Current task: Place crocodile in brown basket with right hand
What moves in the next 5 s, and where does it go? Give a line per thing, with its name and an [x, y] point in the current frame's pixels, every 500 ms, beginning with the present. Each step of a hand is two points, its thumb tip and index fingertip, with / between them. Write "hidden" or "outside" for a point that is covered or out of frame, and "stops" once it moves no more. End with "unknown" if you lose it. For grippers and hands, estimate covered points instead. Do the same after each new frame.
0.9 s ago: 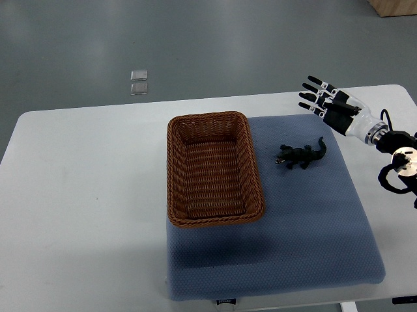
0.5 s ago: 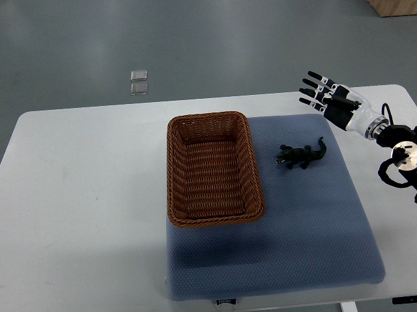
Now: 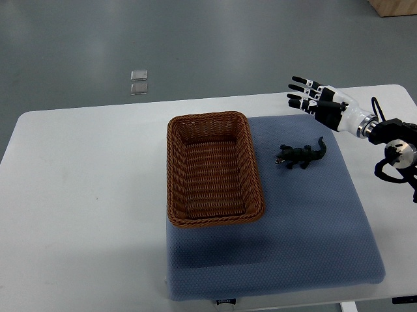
right robot hand: [309, 107]/[293, 78] [282, 111]/[276, 77] [286, 131]/[271, 90] [303, 149]/[271, 115] [312, 159]/[274, 131] [316, 164]/[277, 139] [317, 167]/[277, 143] [313, 167]/[275, 145] [312, 165]/[280, 149] [309, 160]/[283, 146] [307, 156]/[282, 144]

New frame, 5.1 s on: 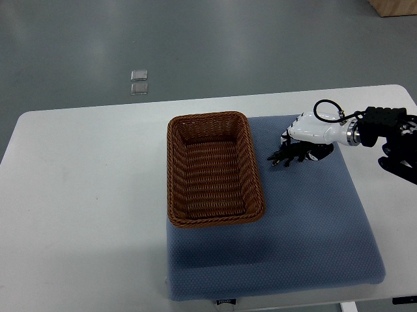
dark toy crocodile: [295, 150] [295, 150] [296, 149] [295, 138] [292, 118] [237, 120] [207, 153] [217, 160] [220, 170] stops
right robot hand: [306, 156]/[281, 144] [306, 156]/[282, 145] [308, 154]/[285, 144] [307, 144]/[285, 133] [305, 124]/[284, 113] [251, 122]/[226, 114] [222, 155]/[195, 149] [231, 160]/[186, 132] [241, 133]/[211, 97] [254, 99]/[251, 63] [283, 86]/[285, 62]

